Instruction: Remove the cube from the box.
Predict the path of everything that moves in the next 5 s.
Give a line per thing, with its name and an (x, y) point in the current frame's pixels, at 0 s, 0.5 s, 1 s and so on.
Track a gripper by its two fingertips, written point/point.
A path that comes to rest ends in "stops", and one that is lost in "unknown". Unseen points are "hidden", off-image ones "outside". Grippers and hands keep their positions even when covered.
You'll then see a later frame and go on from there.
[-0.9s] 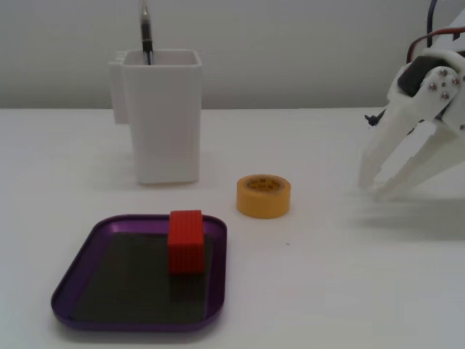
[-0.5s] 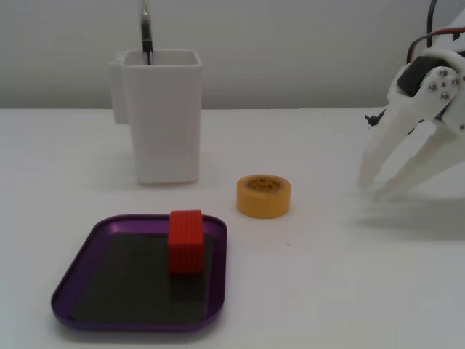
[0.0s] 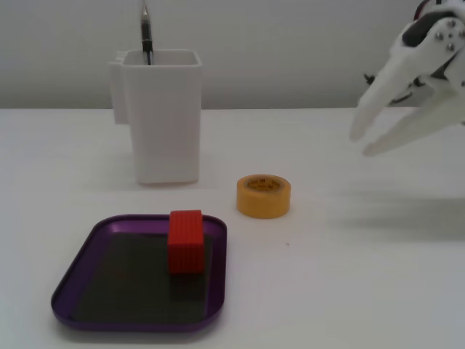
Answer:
red block: (186, 242) (186, 242) (186, 242) (186, 242) (171, 242) (175, 243) (179, 244) (185, 243) (190, 241) (191, 214) (195, 112)
purple tray: (145, 272) (145, 272) (145, 272) (145, 272) (126, 273) (126, 273) (126, 273) (133, 272) (140, 271) (143, 271) (135, 272)
white robot gripper: (354, 138)/(365, 153) (288, 174)/(322, 188) (223, 209)/(278, 224) (158, 245)/(235, 260) (137, 229)/(213, 243) (126, 206)/(201, 221) (116, 182)/(189, 198) (136, 206)/(199, 218) (155, 230)/(209, 237) (166, 223)/(213, 228) (164, 124)/(219, 131)

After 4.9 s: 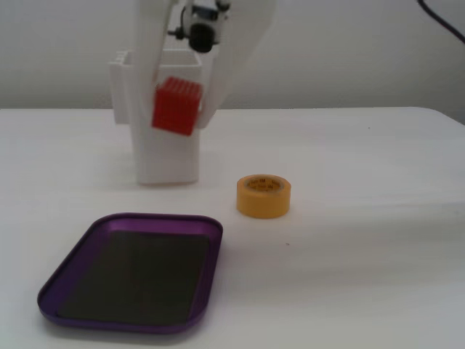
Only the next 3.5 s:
red block: (177, 106) (265, 135) (296, 201) (309, 247) (301, 259) (282, 260) (278, 260) (278, 260)
white robot gripper: (147, 119)/(201, 127) (232, 147)/(290, 147) (264, 211)/(319, 206) (280, 259)/(332, 251) (266, 271)/(326, 264) (238, 112)/(300, 139) (290, 106)/(340, 143) (348, 141)/(386, 178)

